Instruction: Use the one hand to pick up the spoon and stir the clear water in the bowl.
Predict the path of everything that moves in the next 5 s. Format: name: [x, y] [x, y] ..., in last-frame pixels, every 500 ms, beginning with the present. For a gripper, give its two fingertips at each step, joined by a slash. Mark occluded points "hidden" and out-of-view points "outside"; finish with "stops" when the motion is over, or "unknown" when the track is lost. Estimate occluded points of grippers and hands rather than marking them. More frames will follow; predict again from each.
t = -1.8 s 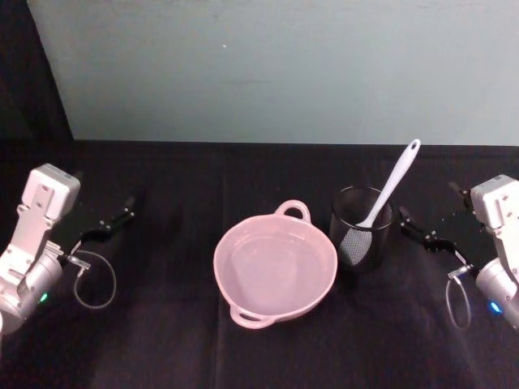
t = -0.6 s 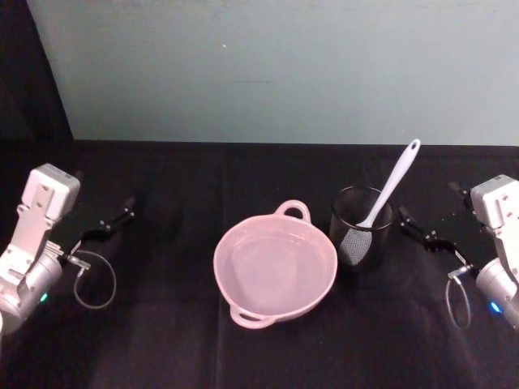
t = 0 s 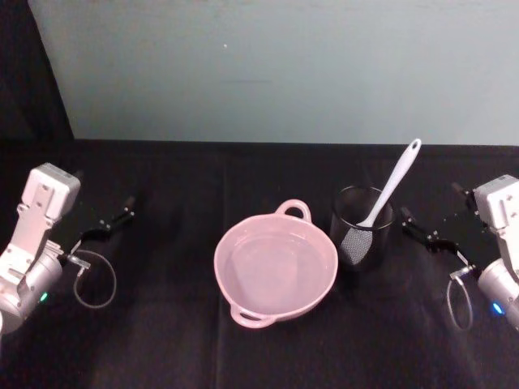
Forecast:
white silicone spatula: [377, 207] [377, 207] [377, 207] [377, 207] [377, 207] [378, 201] [379, 177] [380, 154] [380, 144] [377, 146] [346, 156]
robot's right gripper: [406, 215]/[453, 191] [422, 210]/[471, 193] [399, 172]/[431, 179] [388, 160]/[409, 174] [389, 158]/[407, 169] [394, 162]/[402, 166] [399, 147]/[403, 147] [391, 107]/[396, 105] [387, 103]/[393, 100] [388, 103]/[394, 99] [352, 111]/[357, 108]

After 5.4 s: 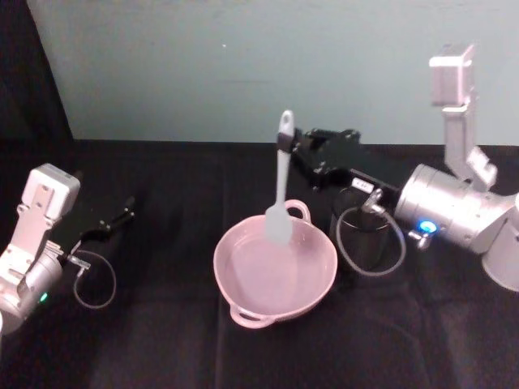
white silicone spatula: [281, 182] [265, 218] [259, 226] [270, 216] [296, 214] [263, 235] [254, 220] [289, 203] [274, 222] [253, 231] [266, 211]
robot's right gripper: [281, 144]/[286, 140] [262, 188]/[267, 182] [251, 197]/[255, 192] [278, 173]/[282, 169] [297, 187]/[301, 182] [260, 211]/[264, 206] [248, 188]/[252, 183] [291, 169]/[295, 164] [288, 189]/[293, 184] [240, 206]/[244, 201] [258, 177]/[263, 173]

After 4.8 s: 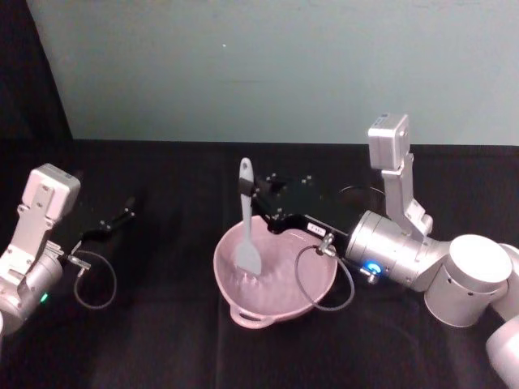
white silicone spatula: [247, 220] [293, 198] [293, 211] [251, 240] [253, 219] [286, 209] [275, 232] [254, 229] [275, 208] [289, 208] [268, 222]
robot's right gripper: [242, 189]/[246, 184] [290, 165]/[295, 160] [290, 180]/[295, 176] [246, 209]/[251, 204] [248, 185]/[252, 180] [288, 169]/[293, 165] [268, 201]/[273, 196] [242, 195]/[247, 191] [257, 171]/[262, 168] [290, 164]/[295, 161] [250, 193]/[255, 189]

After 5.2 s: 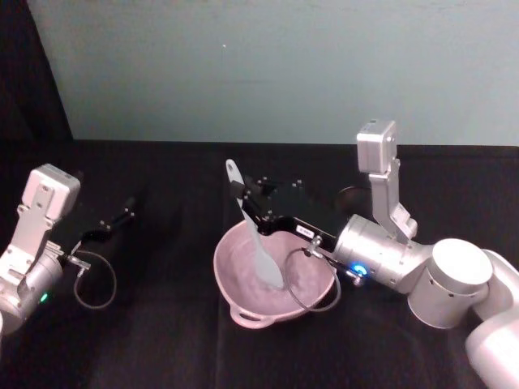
white silicone spatula: [254, 228] [258, 225] [261, 222] [265, 220] [269, 207] [273, 194] [274, 188] [275, 183] [275, 179] [303, 172] [337, 164]
robot's right gripper: [234, 190]/[239, 185] [225, 170]/[229, 166] [266, 156]/[271, 152] [248, 181]/[253, 177] [219, 177]/[223, 173] [251, 151]/[256, 148] [264, 163]/[269, 159] [227, 178]/[231, 173] [253, 145]/[259, 141] [322, 97]/[328, 93] [369, 90]/[374, 87]

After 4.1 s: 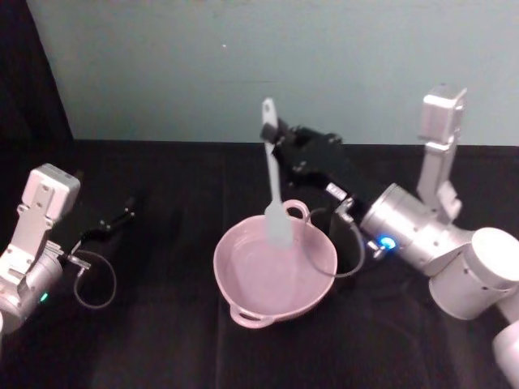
white silicone spatula: [275, 178] [310, 170] [344, 162] [371, 158] [367, 173] [364, 186] [361, 192] [359, 195] stops
robot's right gripper: [266, 133]/[272, 129] [335, 90]/[340, 87] [373, 94]/[378, 92] [378, 112]/[381, 110] [371, 127]/[374, 126] [368, 139]/[372, 138] [367, 146]/[370, 145] [362, 151]/[371, 151] [363, 159]/[384, 160] [389, 169]/[423, 162] [424, 170]/[472, 152]

